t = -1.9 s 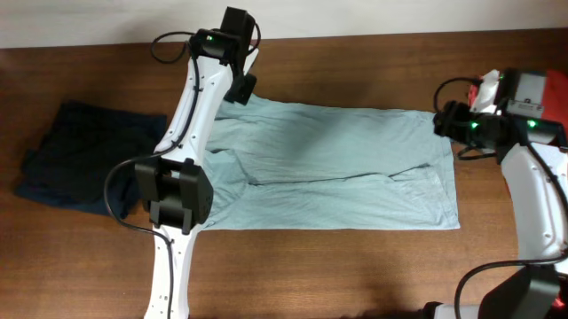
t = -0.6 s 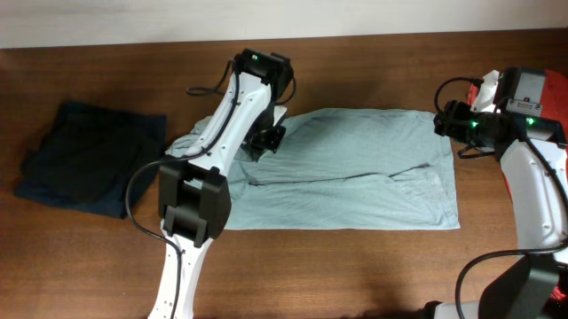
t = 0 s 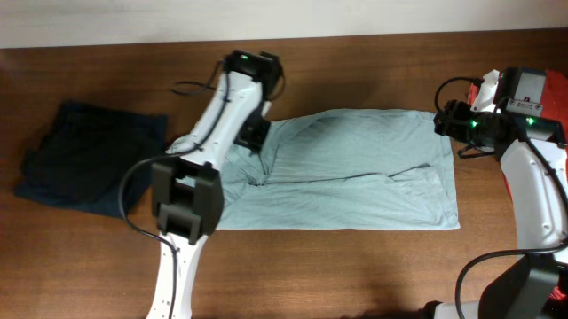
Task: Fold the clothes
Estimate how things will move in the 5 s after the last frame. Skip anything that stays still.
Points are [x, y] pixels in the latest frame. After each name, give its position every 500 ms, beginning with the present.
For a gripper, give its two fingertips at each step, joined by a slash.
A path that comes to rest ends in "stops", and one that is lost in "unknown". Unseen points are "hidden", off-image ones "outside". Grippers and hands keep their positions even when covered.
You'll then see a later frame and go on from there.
robot's left gripper: [227, 144]/[249, 152] [216, 138]/[231, 140] [229, 151]/[229, 151] [218, 144]/[226, 145] [211, 135]/[233, 139] [223, 146]/[224, 146] [214, 156]/[214, 156] [209, 170]/[209, 170] [206, 178]/[206, 178] [194, 177]/[194, 177] [201, 173]/[201, 173]
robot's right gripper: [435, 118]/[460, 129] [435, 119]/[460, 129] [435, 120]/[459, 130] [434, 120]/[459, 130] [434, 120]/[459, 130] [434, 121]/[459, 131] [434, 121]/[459, 131] [434, 121]/[459, 131] [434, 120]/[459, 131] [432, 111]/[453, 119] [420, 108]/[435, 117]

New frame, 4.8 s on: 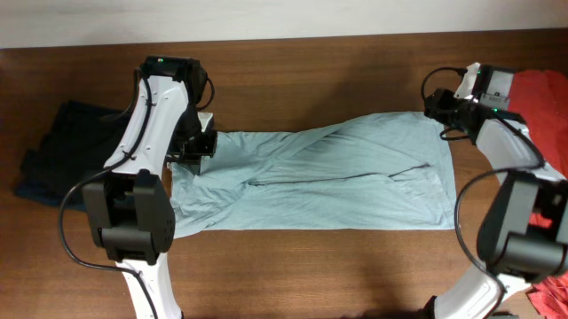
light blue T-shirt: [316, 176] [316, 176] [316, 176] [316, 176] [316, 177] [316, 177] [316, 177] [312, 182] [308, 185] stops
robot's left gripper: [198, 174]/[198, 174] [201, 173]/[201, 173] [201, 173]/[201, 173] [203, 173]/[203, 173] [203, 173]/[203, 173] [203, 173]/[203, 173] [199, 178]/[199, 178] [187, 175]/[187, 175] [176, 171]/[176, 171] [163, 175]/[163, 175] [156, 178]/[169, 178]
robot's right gripper: [425, 101]/[442, 108] [417, 111]/[431, 124] [417, 113]/[428, 126] [428, 116]/[438, 129] [428, 114]/[436, 123] [430, 118]/[430, 118] [449, 121]/[449, 121] [450, 155]/[450, 155] [456, 174]/[457, 174] [464, 182]/[464, 183] [463, 185]/[473, 193]

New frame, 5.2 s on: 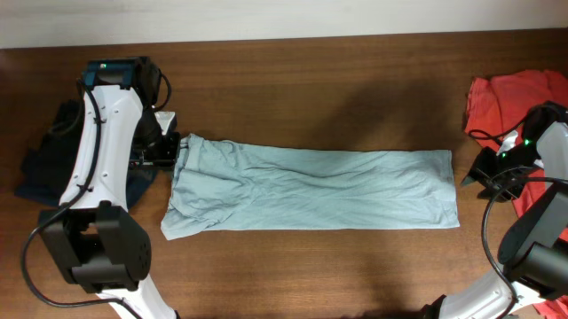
robot's left gripper: [153, 178]/[172, 178] [160, 148]/[182, 148] [180, 147]/[195, 148] [192, 151]/[193, 151] [182, 146]/[182, 146] stops
robot's right gripper: [461, 184]/[477, 195] [440, 154]/[452, 167] [434, 146]/[445, 157] [440, 151]/[453, 162] [446, 152]/[463, 162] [432, 167]/[452, 176] [436, 169]/[456, 179] [436, 168]/[457, 179] [454, 166]/[474, 179] [445, 158]/[465, 169] [432, 151]/[446, 157]

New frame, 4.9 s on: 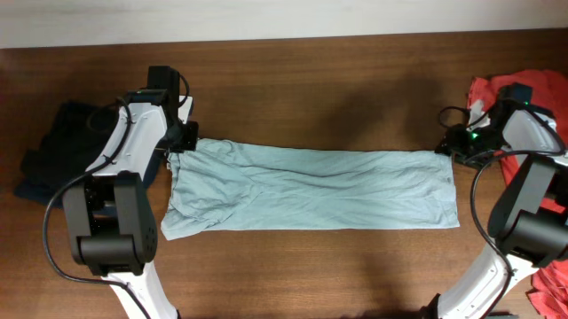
light blue T-shirt: [305, 188] [305, 188] [314, 176] [320, 174] [320, 174] [322, 175] [331, 180] [333, 180] [324, 178] [310, 177] [299, 176]
robot's left gripper: [181, 147]/[181, 147] [181, 147]/[181, 147] [180, 132]/[180, 132] [163, 116]/[183, 117] [142, 93]/[168, 95] [147, 96]/[173, 98] stops
robot's right gripper: [434, 151]/[451, 158] [440, 156]/[442, 156] [455, 147]/[455, 147] [460, 147]/[482, 159] [458, 168]/[477, 183] [448, 170]/[460, 179] [448, 182]/[449, 182] [476, 170]/[476, 170] [375, 159]/[375, 159] [322, 164]/[325, 164] [339, 167]/[342, 167]

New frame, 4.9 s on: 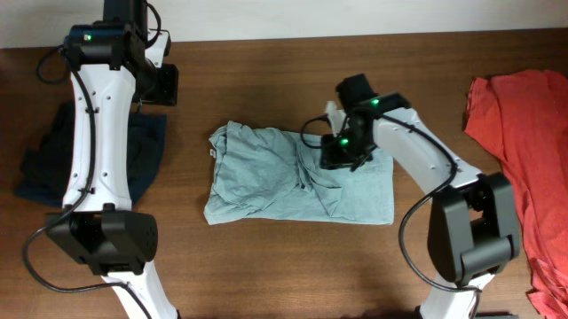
light blue T-shirt: [299, 176] [299, 176] [299, 176] [299, 176] [299, 176] [299, 176] [299, 176] [299, 176] [299, 177] [281, 176] [276, 177]
robot's left gripper: [147, 96]/[173, 98] [147, 95]/[173, 97] [147, 95]/[174, 97] [187, 145]/[210, 143] [208, 180]/[230, 176] [210, 179]/[231, 176] [210, 179]/[231, 176] [209, 179]/[231, 176] [224, 171]/[239, 171] [215, 178]/[215, 178] [250, 152]/[250, 152]
robot's right gripper: [323, 166]/[334, 164] [339, 194]/[339, 194] [304, 183]/[304, 183] [363, 152]/[378, 155] [387, 150]/[401, 156] stops

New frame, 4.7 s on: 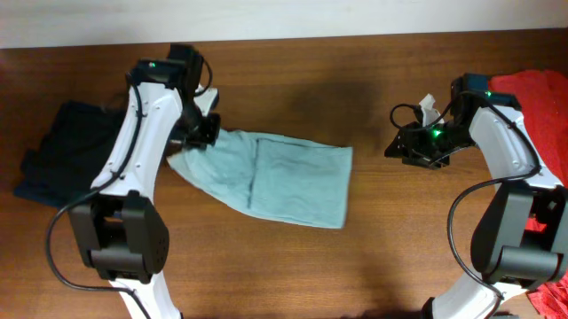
light blue T-shirt: [269, 175] [281, 178] [294, 181] [299, 182] stops
robot's left gripper: [204, 148]/[204, 148] [282, 161]/[282, 161] [319, 176]/[327, 181] [274, 135]/[297, 148] [283, 171]/[283, 171] [346, 200]/[346, 200] [236, 132]/[239, 133] [223, 133]/[227, 133] stops
robot's right gripper: [386, 154]/[402, 160] [386, 154]/[402, 161] [386, 154]/[402, 161] [381, 154]/[396, 160] [371, 154]/[387, 158] [372, 154]/[387, 158] [301, 172]/[321, 164] [303, 165]/[306, 164] [336, 154]/[337, 154] [292, 179]/[310, 172] [322, 164]/[322, 164]

